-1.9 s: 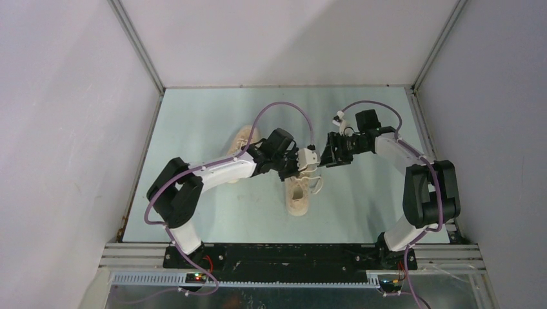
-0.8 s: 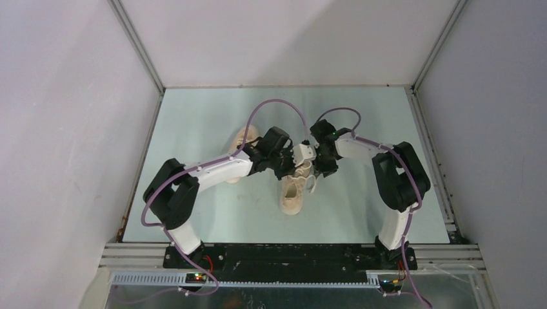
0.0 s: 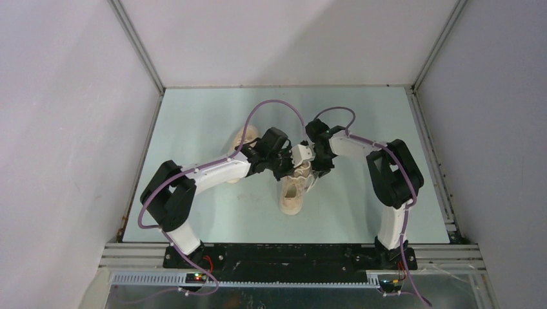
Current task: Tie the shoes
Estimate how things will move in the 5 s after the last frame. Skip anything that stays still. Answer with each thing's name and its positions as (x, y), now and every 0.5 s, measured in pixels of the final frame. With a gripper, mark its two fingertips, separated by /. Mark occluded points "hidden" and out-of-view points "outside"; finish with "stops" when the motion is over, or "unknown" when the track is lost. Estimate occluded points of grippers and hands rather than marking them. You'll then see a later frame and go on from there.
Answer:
robot's right gripper: (316, 177)/(319, 176) (323, 150)/(323, 150) (310, 141)/(310, 141) (300, 125)/(300, 125) (292, 143)/(297, 143) (316, 151)/(324, 151) (300, 167)/(305, 166) (298, 164)/(298, 164) (294, 155)/(294, 155) (292, 156)/(292, 156) (303, 150)/(312, 149)

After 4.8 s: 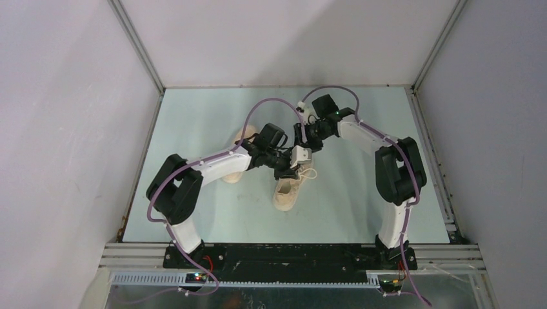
robot's left gripper: (298, 176)/(298, 177) (296, 174)/(296, 174) (295, 173)/(295, 174) (298, 170)/(298, 175) (295, 171)/(296, 174) (295, 171)/(295, 174) (296, 171)/(296, 176) (297, 173)/(297, 176) (295, 177)/(295, 177) (289, 171)/(289, 171) (288, 166)/(288, 166)
robot's right gripper: (293, 156)/(300, 155) (311, 163)/(320, 162) (307, 168)/(308, 168) (307, 164)/(307, 164) (306, 166)/(306, 166) (299, 159)/(299, 159) (295, 157)/(295, 157) (293, 155)/(293, 155) (297, 152)/(298, 152) (308, 162)/(311, 160) (295, 172)/(297, 161)

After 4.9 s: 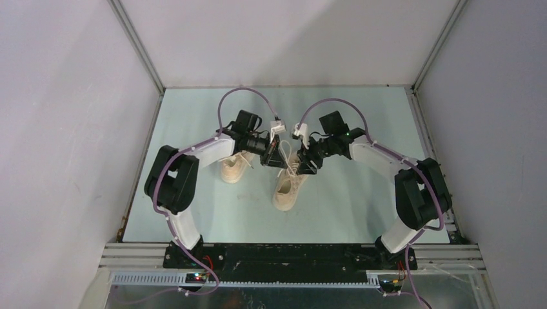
robot's right gripper: (297, 172)/(299, 163) (291, 171)/(292, 160) (288, 168)/(289, 159) (288, 171)/(289, 162) (286, 170)/(287, 162) (287, 166)/(288, 164) (290, 166)/(290, 166) (292, 165)/(292, 165) (293, 164)/(293, 164) (293, 164)/(293, 164) (300, 158)/(301, 157)

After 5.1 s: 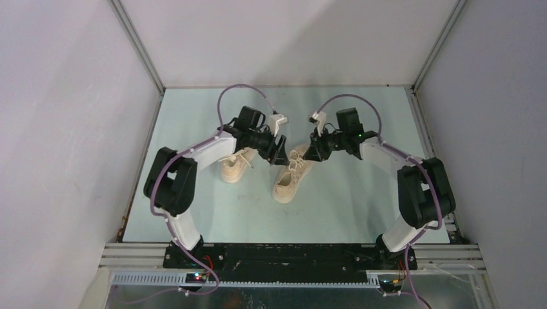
robot's left gripper: (281, 156)/(289, 163) (252, 138)/(263, 141) (237, 151)/(254, 155) (217, 143)/(234, 147) (223, 134)/(239, 139) (227, 138)/(241, 143) (269, 145)/(280, 155) (286, 146)/(296, 155) (295, 147)/(301, 153) (294, 155)/(294, 155) (291, 163)/(291, 163)
robot's right gripper: (302, 158)/(304, 156) (303, 140)/(308, 135) (280, 158)/(286, 151) (273, 144)/(276, 136) (280, 167)/(282, 158) (280, 141)/(280, 141) (278, 113)/(278, 113) (300, 121)/(300, 121) (302, 111)/(302, 111) (311, 119)/(311, 119) (320, 151)/(327, 149)

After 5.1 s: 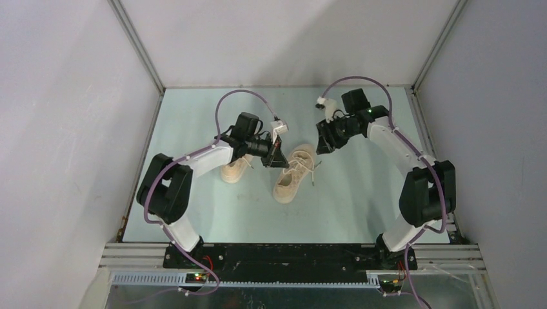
robot's left gripper: (289, 165)/(289, 165) (286, 165)/(286, 165) (286, 161)/(286, 161) (286, 155)/(288, 158) (291, 148)/(295, 151) (295, 152)/(300, 154) (291, 158)/(296, 159) (293, 162)/(297, 163) (291, 161)/(293, 162) (291, 163)/(291, 163) (294, 165)/(294, 165)
robot's right gripper: (317, 152)/(323, 148) (298, 160)/(299, 152) (292, 161)/(292, 155) (289, 143)/(289, 143) (287, 145)/(287, 145) (289, 140)/(289, 140) (291, 140)/(291, 140) (293, 141)/(293, 141) (293, 141)/(293, 141) (294, 141)/(294, 141) (312, 145)/(318, 146)

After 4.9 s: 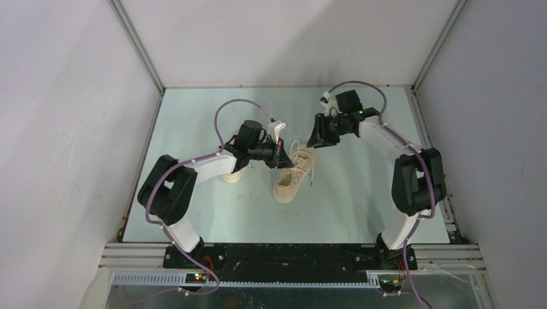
robot's right gripper: (307, 146)/(313, 146) (310, 161)/(317, 160) (310, 166)/(313, 165) (318, 151)/(318, 151) (328, 151)/(328, 151) (300, 138)/(300, 138) (311, 158)/(315, 157) (304, 184)/(309, 181) (299, 192)/(305, 189) (309, 185)/(309, 185) (311, 156)/(311, 156)

